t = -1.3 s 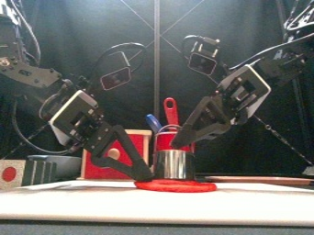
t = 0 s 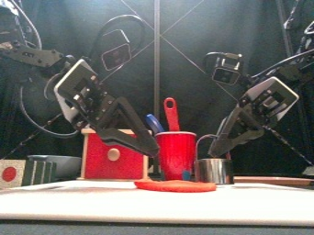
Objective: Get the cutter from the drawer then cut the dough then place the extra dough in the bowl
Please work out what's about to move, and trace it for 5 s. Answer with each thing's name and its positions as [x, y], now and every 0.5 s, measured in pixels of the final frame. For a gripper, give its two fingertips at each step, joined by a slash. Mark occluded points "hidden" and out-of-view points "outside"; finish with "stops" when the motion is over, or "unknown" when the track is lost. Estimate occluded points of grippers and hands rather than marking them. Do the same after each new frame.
round metal cutter with handle: [214, 163] [221, 166] stops
left gripper: [156, 155]/[158, 152] [159, 160]/[161, 158] [167, 169]/[163, 170] [169, 175]/[164, 176] [172, 176]/[164, 178] [177, 176]/[165, 178] [175, 178]/[165, 179] [176, 181]/[165, 181] [177, 184]/[166, 183] [179, 184]/[170, 183] [177, 181]/[172, 180]
right gripper: [211, 155]/[212, 153] [216, 158]/[220, 157] [217, 155]/[226, 157] [219, 155]/[227, 157] [219, 155]/[227, 157] [219, 155]/[227, 157] [219, 155]/[227, 158] stops

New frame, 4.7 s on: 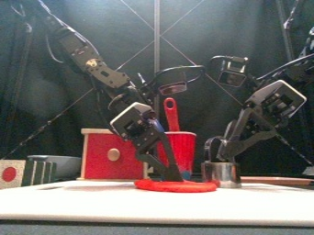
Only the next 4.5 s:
red dough ring: [176, 185] [176, 183] [150, 151] [127, 118] [95, 91] [76, 106] [57, 135] [52, 143] hidden hidden
red dough disc: [175, 184] [175, 183] [159, 179] [151, 181] [150, 183] stops
left gripper: [181, 184]/[173, 183] [175, 180]/[172, 179] [156, 128]/[157, 126] [132, 88]/[136, 86] [101, 65]/[104, 63] [81, 82]/[84, 80] [64, 112]/[67, 110] [56, 120]/[63, 117] [57, 120]/[66, 114] [60, 117]/[68, 110]
right gripper: [219, 157]/[227, 159] [219, 157]/[227, 159] [224, 159]/[223, 160] [226, 159]/[221, 160] [225, 159]/[221, 160] [224, 159]/[220, 160] [223, 159]/[220, 160] [217, 158]/[221, 158] [218, 158]/[221, 158] [215, 157]/[219, 157]

